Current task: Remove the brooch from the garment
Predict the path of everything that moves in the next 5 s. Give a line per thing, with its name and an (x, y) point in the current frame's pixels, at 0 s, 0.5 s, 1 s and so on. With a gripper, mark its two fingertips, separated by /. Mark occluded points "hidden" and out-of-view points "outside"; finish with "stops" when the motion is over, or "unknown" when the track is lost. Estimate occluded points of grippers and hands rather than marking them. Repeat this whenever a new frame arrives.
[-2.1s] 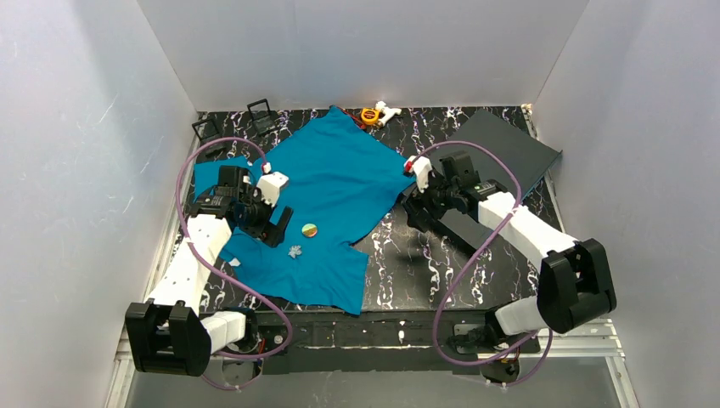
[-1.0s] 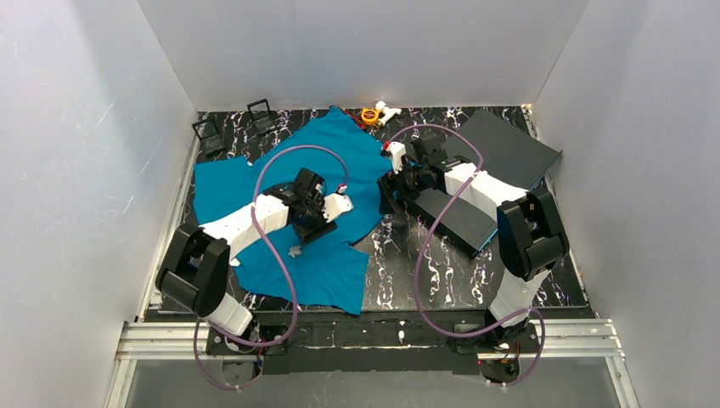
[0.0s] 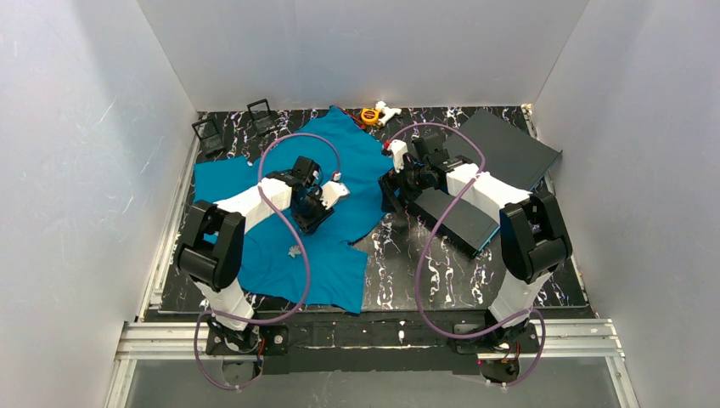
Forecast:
round multicolored brooch: hidden hidden (303, 225) hidden hidden hidden hidden hidden (310, 215) stops
silver leaf-shaped brooch: (295, 251) (291, 248) (291, 248) (291, 248) (291, 248) (290, 246) (287, 239) (286, 237) (295, 238) stops
robot's left gripper: (312, 226)/(314, 231) (304, 223)/(307, 227) (297, 213)/(302, 219) (303, 215)/(313, 230) (301, 221)/(308, 231) (294, 209)/(303, 219) (294, 212)/(295, 213) (297, 212)/(298, 212) (310, 217)/(310, 217) stops
robot's right gripper: (381, 208)/(399, 192) (381, 209)/(398, 193) (380, 209)/(397, 193) (380, 209)/(397, 193) (380, 209)/(397, 193) (380, 209)/(397, 193) (380, 209)/(397, 193) (374, 212)/(388, 199) (342, 214)/(352, 206) (333, 233)/(337, 229) (339, 247)/(340, 246)

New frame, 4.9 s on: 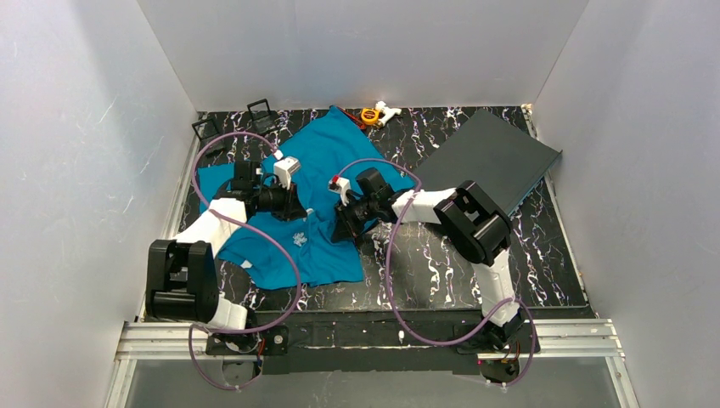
round multicolored brooch: (309, 212) (314, 218) (314, 225) (315, 230) (317, 231) (319, 234) (319, 232) (317, 229) stops
teal T-shirt: (307, 203) (308, 209) (309, 212) (311, 213) stops
silver leaf-shaped brooch: (299, 239) (305, 244) (305, 247) stops
robot's left gripper: (307, 213)/(307, 213) (312, 218)/(312, 218) (313, 225)/(313, 226) (314, 230)/(314, 230) (316, 228)/(316, 229) (302, 218)/(306, 225) (298, 210)/(301, 220) (308, 222)/(308, 229) (312, 224)/(312, 233) (314, 232)/(314, 236) (310, 229)/(310, 229)
robot's right gripper: (332, 241)/(333, 240) (347, 253)/(350, 246) (337, 237)/(340, 226) (322, 234)/(324, 225) (319, 235)/(320, 233) (323, 239)/(323, 239) (322, 235)/(322, 235) (320, 232)/(320, 232) (319, 232)/(319, 232) (319, 231)/(319, 231) (323, 236)/(325, 229)

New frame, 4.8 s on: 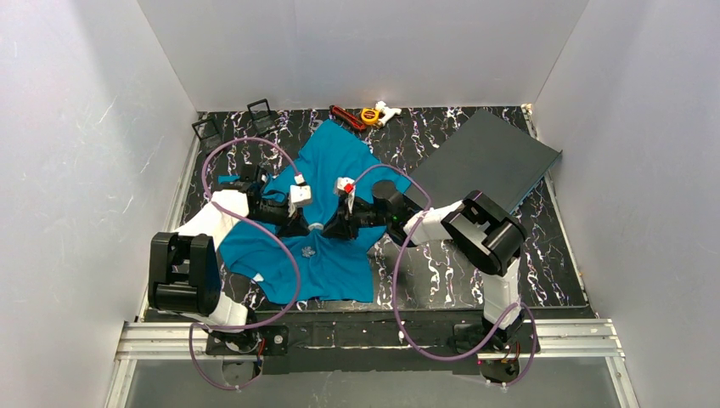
robot's left gripper: (312, 232)/(312, 232) (306, 223)/(306, 223) (312, 234)/(312, 234) (306, 234)/(306, 234) (303, 237)/(303, 237) stops
robot's right gripper: (321, 234)/(322, 229) (323, 238)/(333, 219) (316, 239)/(325, 226) (323, 233)/(323, 233) (323, 233)/(323, 233) (319, 242)/(328, 227) (308, 238)/(317, 226) (306, 233)/(310, 227) stops

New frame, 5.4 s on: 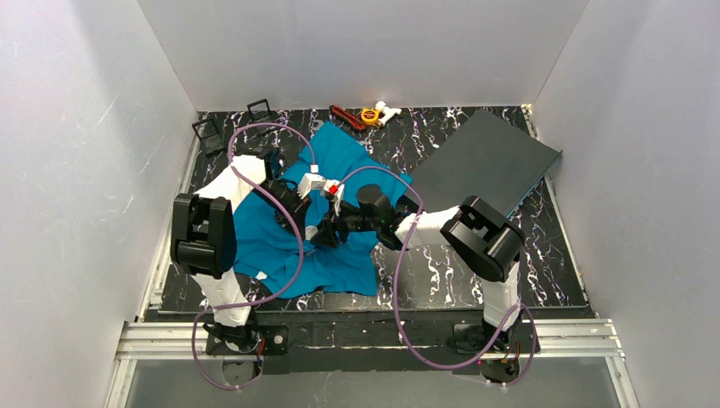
round multicolored brooch: (311, 232) (313, 223) (322, 221) (337, 226) (340, 227) (341, 226) (343, 233) stops
robot's left gripper: (306, 238)/(306, 239) (308, 229)/(308, 229) (317, 224)/(317, 224) (334, 233)/(334, 233) (337, 232)/(337, 232) (337, 232)/(337, 232) (327, 216)/(330, 227) (340, 220)/(343, 229) (343, 226)/(344, 233) (343, 229)/(344, 235) (344, 233)/(345, 236)
robot's right gripper: (310, 240)/(315, 229) (321, 244)/(328, 231) (338, 212)/(346, 198) (345, 226)/(350, 215) (345, 227)/(346, 224) (345, 225)/(345, 225) (350, 235)/(350, 235) stops

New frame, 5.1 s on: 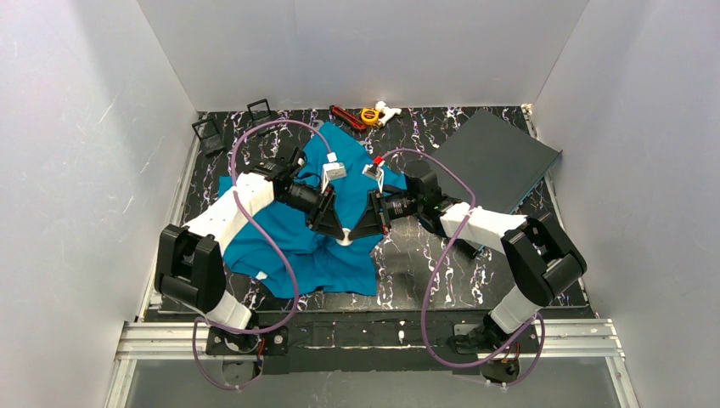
round multicolored brooch: (344, 236) (343, 235) (342, 236) (341, 237) (342, 238) (343, 239) (343, 238) (318, 215) hidden hidden hidden
robot's left gripper: (344, 232)/(345, 236) (344, 233)/(345, 234) (343, 233)/(343, 235) (339, 233)/(339, 235) (334, 228)/(335, 236) (338, 230)/(339, 235) (341, 233)/(341, 233) (315, 212)/(315, 212) (255, 155)/(255, 155) (219, 126)/(219, 126) (209, 132)/(209, 132)
robot's right gripper: (348, 236)/(348, 236) (348, 235)/(348, 234) (348, 236)/(348, 236) (346, 236)/(346, 236) (348, 239)/(348, 239) (348, 239)/(348, 239) (348, 237)/(348, 237) (354, 218)/(358, 211) (376, 206)/(389, 196) (380, 212)/(394, 200) (380, 214)/(393, 202)

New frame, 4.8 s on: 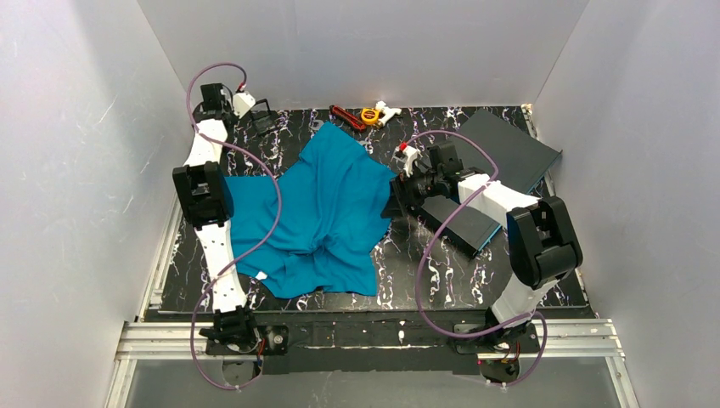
robot's left gripper: (215, 126)/(215, 126) (206, 130)/(206, 130) (206, 134)/(206, 134) (209, 140)/(213, 144) (207, 129)/(220, 141) (236, 161)/(247, 172) (293, 251)/(294, 256) (306, 266)/(307, 270) (306, 253)/(310, 262) (307, 243)/(314, 257) (309, 240)/(318, 250)
robot's right gripper: (381, 214)/(394, 202) (380, 214)/(393, 203) (380, 217)/(392, 206) (379, 216)/(391, 205) (379, 216)/(391, 205) (377, 219)/(387, 206) (364, 248)/(371, 234) (360, 255)/(364, 243) (358, 264)/(363, 254) stops

